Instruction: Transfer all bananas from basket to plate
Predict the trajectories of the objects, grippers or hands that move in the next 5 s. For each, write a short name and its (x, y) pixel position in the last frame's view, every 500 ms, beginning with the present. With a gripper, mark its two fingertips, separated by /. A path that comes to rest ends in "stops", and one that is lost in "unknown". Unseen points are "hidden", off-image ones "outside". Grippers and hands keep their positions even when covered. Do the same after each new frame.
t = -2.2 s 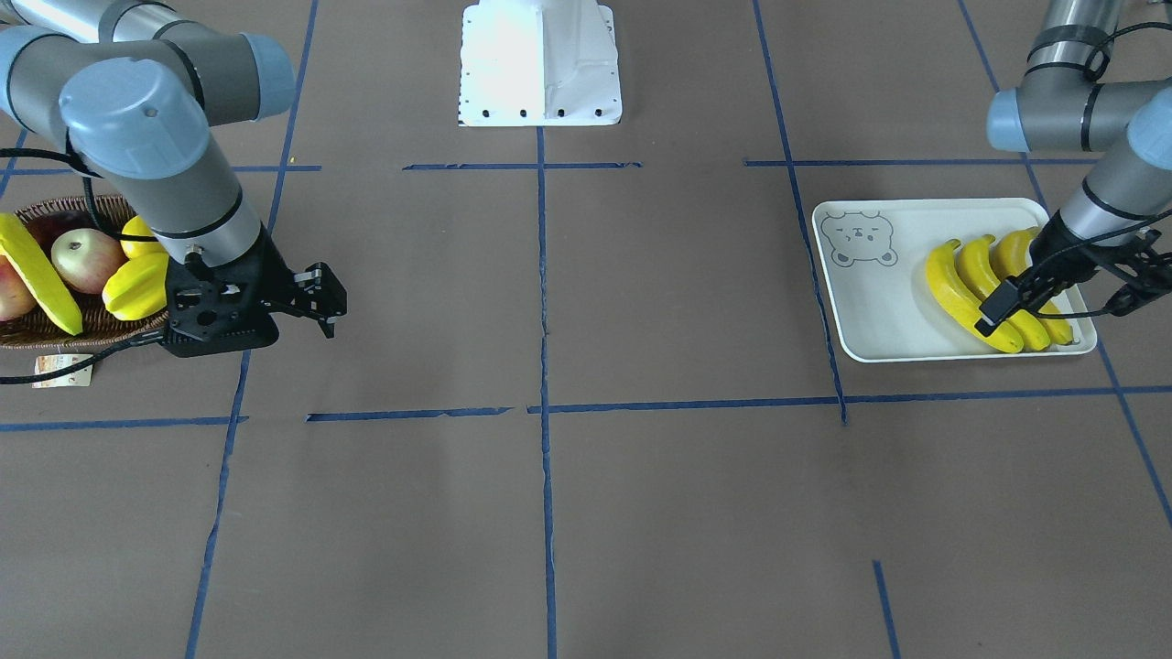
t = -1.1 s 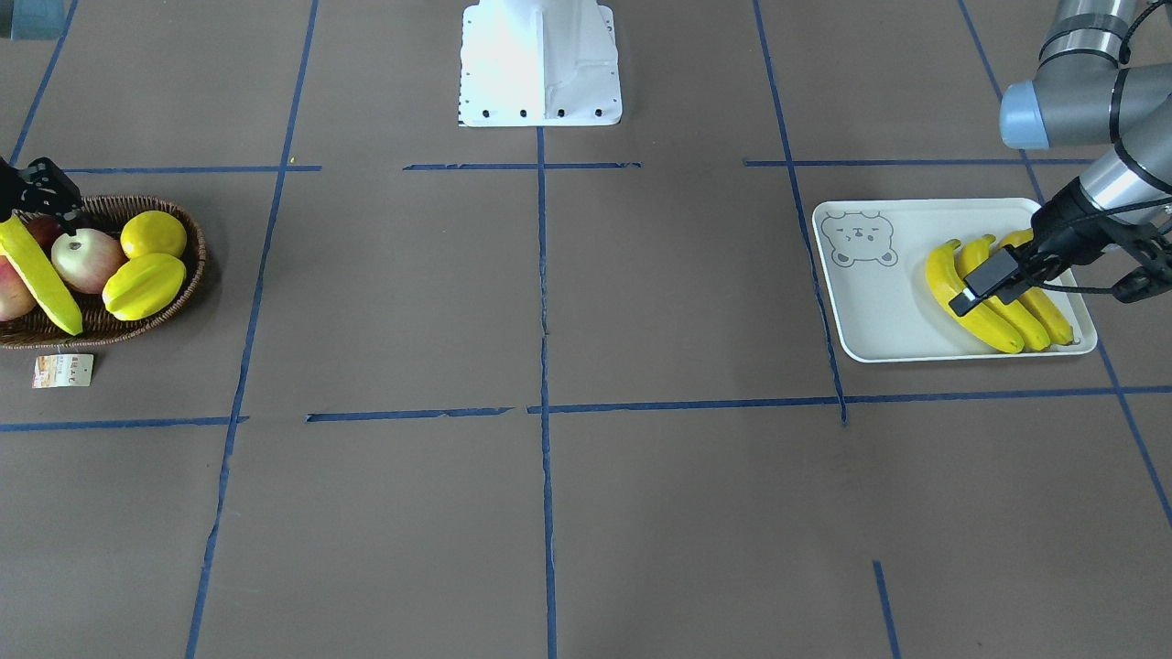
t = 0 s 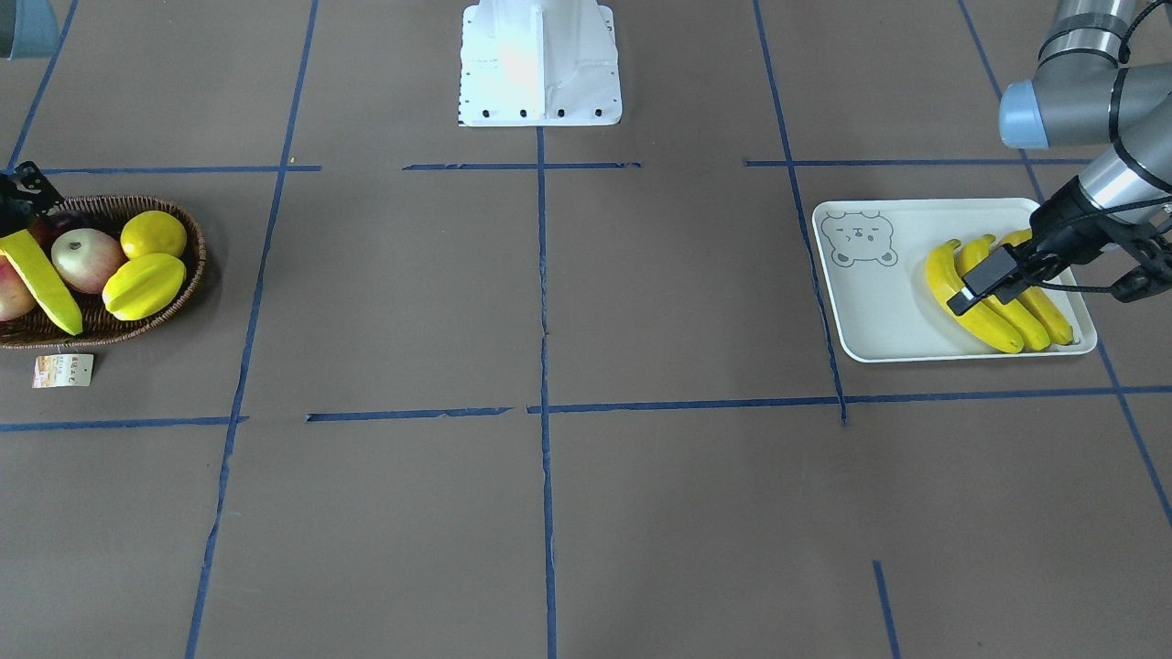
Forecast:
bright yellow banana: (38, 271) (34, 273) (30, 276) (62, 305) (105, 342) (202, 352) (346, 340) (458, 331) (521, 313) (555, 299) (562, 293)
robot's left gripper: (995, 302)/(952, 312) (995, 302)/(953, 312) (994, 302)/(952, 312) (991, 303)/(948, 313) (972, 311)/(931, 322) (929, 317)/(889, 330) (837, 311)/(796, 325) (731, 304)/(685, 316) (643, 302)/(595, 315) (610, 299)/(560, 309) (588, 300)/(536, 310)
robot's right gripper: (51, 225)/outside (49, 229)/(3, 249) (36, 231)/(6, 244) (29, 257)/outside (89, 293)/(53, 307) (235, 303)/(202, 314) (379, 282)/(349, 293) (498, 284)/(475, 296) (565, 268)/(543, 279) (584, 252)/(563, 264) (590, 244)/(569, 257)

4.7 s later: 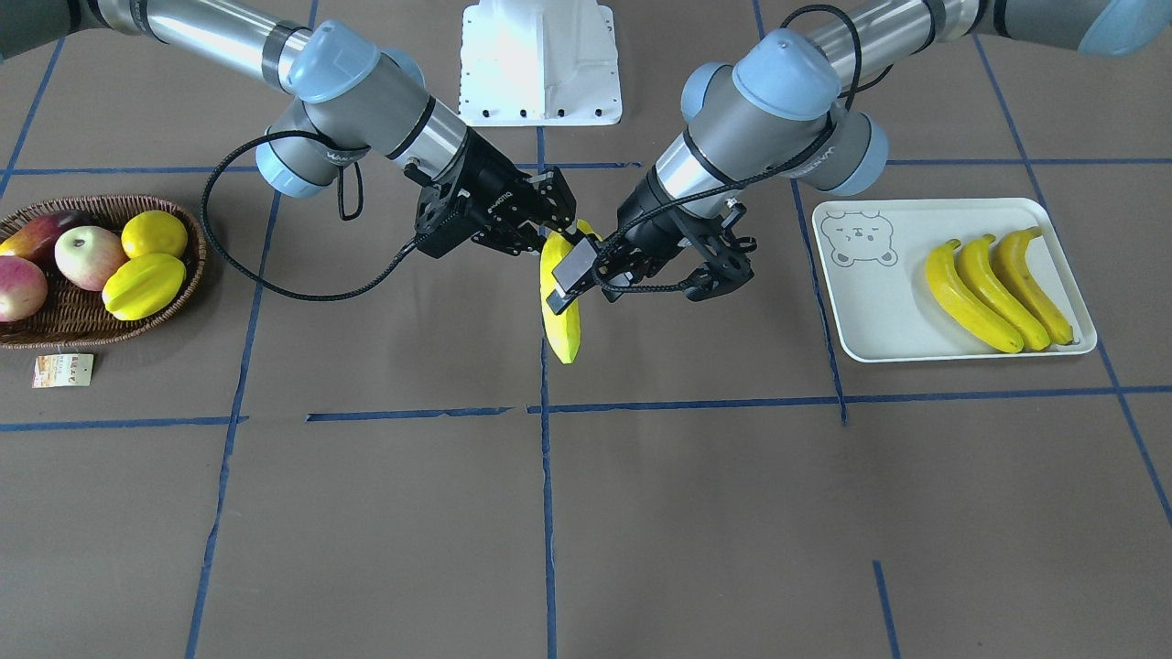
bright yellow banana: (560, 295) (563, 292) (566, 290) (569, 288) (568, 283) (629, 299) (704, 319) (787, 322) (888, 285) (909, 287) (922, 293)
robot's left gripper: (595, 300)/(544, 310) (585, 299)/(533, 309) (576, 307)/(535, 315) (568, 311)/(539, 317) (565, 313)/(544, 318) (580, 321)/(560, 326) (671, 349)/(655, 357) (801, 357)/(784, 367) (896, 316)/(876, 326) (932, 310)/(912, 318) (946, 318)/(915, 328)
robot's right gripper: (587, 248)/(566, 260) (593, 243)/(571, 256) (594, 242)/(573, 255) (594, 242)/(573, 255) (603, 234)/(570, 254) (595, 244)/(541, 272) (536, 293)/(473, 305) (433, 291)/(358, 298) (301, 293)/(211, 308) (168, 293)/(70, 322) (122, 291)/(23, 326)

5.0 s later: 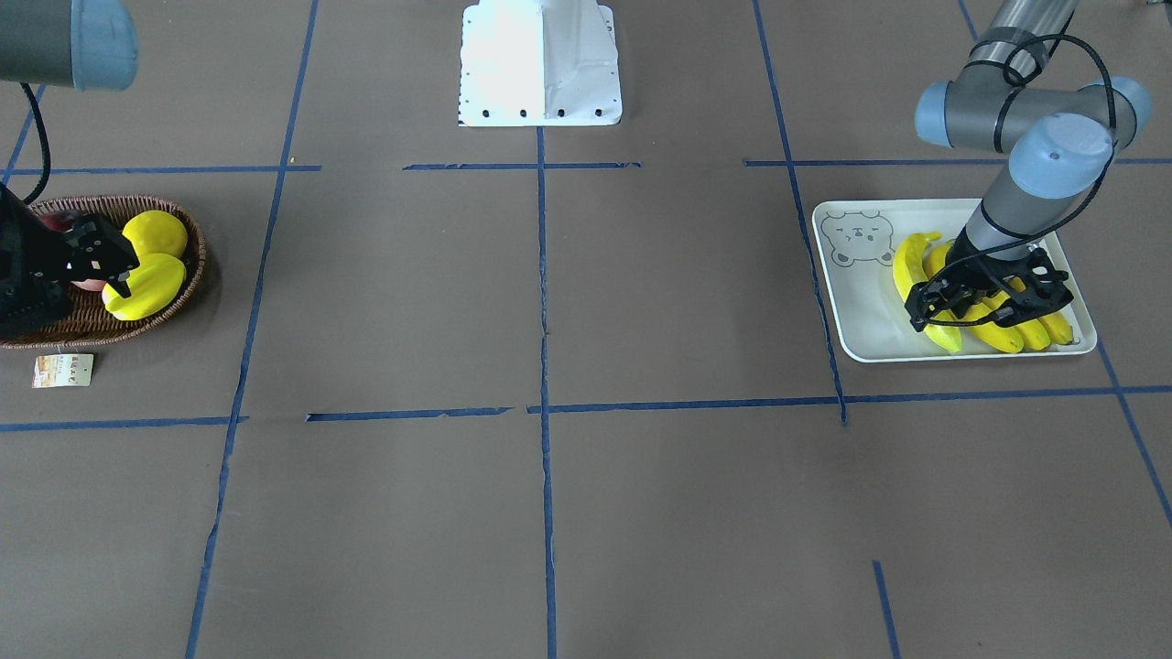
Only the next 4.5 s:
robot's left gripper: (949, 318)/(916, 328) (1033, 314)/(971, 322) outside/(1116, 285) outside outside outside outside stops
robot's right gripper: (122, 291)/(23, 325) (82, 278)/outside outside outside outside outside outside stops

